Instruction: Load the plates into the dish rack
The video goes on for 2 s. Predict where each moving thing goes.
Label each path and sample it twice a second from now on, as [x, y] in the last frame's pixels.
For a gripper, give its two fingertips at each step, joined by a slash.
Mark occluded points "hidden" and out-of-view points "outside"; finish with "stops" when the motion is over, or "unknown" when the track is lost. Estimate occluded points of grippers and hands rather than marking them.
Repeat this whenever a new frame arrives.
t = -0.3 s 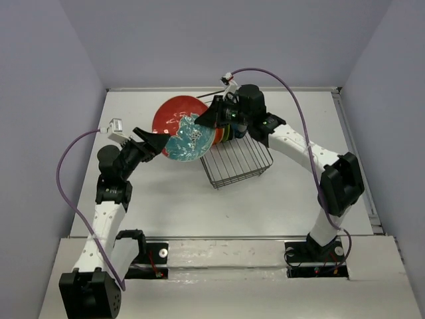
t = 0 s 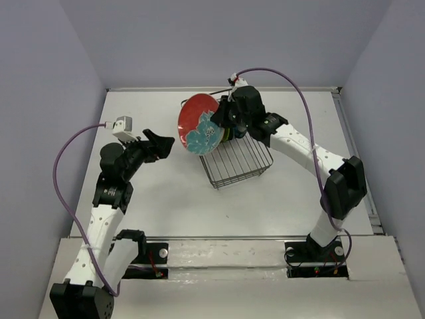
robot's left gripper: [155, 141]/[173, 138] [157, 148]/[178, 149] stops
robot's right gripper: [212, 117]/[213, 117] [222, 100]/[224, 100] [209, 115]/[211, 115] [202, 103]/[225, 98] [267, 128]/[292, 126]

